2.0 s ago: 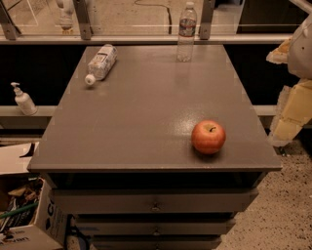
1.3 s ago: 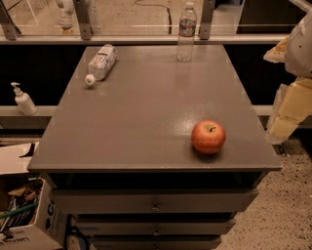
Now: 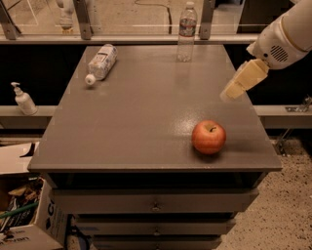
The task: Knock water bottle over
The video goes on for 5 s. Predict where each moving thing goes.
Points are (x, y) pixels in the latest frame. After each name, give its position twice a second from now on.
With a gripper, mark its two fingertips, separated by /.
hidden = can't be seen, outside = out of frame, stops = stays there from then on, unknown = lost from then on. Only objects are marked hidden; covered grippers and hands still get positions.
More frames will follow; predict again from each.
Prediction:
robot gripper with yellow fingers: (223, 98)/(247, 49) (215, 87)/(239, 43) (214, 79)/(235, 36) (208, 84)/(231, 42) (197, 76)/(223, 42) (184, 63)/(212, 38) (177, 51)/(202, 32) (172, 45)/(196, 29) (166, 40)/(189, 26) (169, 36)/(183, 26) (173, 32)/(176, 26)

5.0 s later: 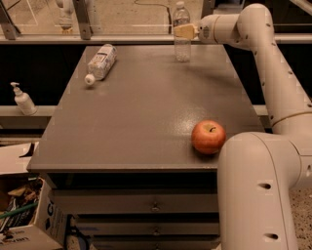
clear water bottle with red-striped label: (182, 33) (185, 32) (185, 31) (184, 36) (186, 46) (182, 58) (177, 69) (173, 77) (170, 80) (168, 81) (168, 82)
robot gripper with yellow fingers: (173, 32)/(176, 26) (177, 30)/(179, 24) (177, 31)/(179, 24) (177, 39)/(178, 28) (179, 52)/(177, 38) (176, 65)/(171, 50) (174, 78)/(165, 62) (172, 86)/(161, 70) (172, 89)/(159, 74) (173, 90)/(157, 74) (179, 92)/(156, 66)

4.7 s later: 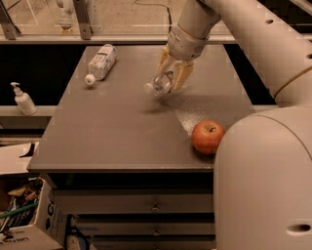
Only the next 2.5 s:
robot gripper with yellow fingers: (173, 91)/(156, 75) (182, 93)/(156, 62) (190, 96)/(156, 49) (190, 91)/(165, 41) (195, 86)/(178, 37) (198, 83)/(186, 36)

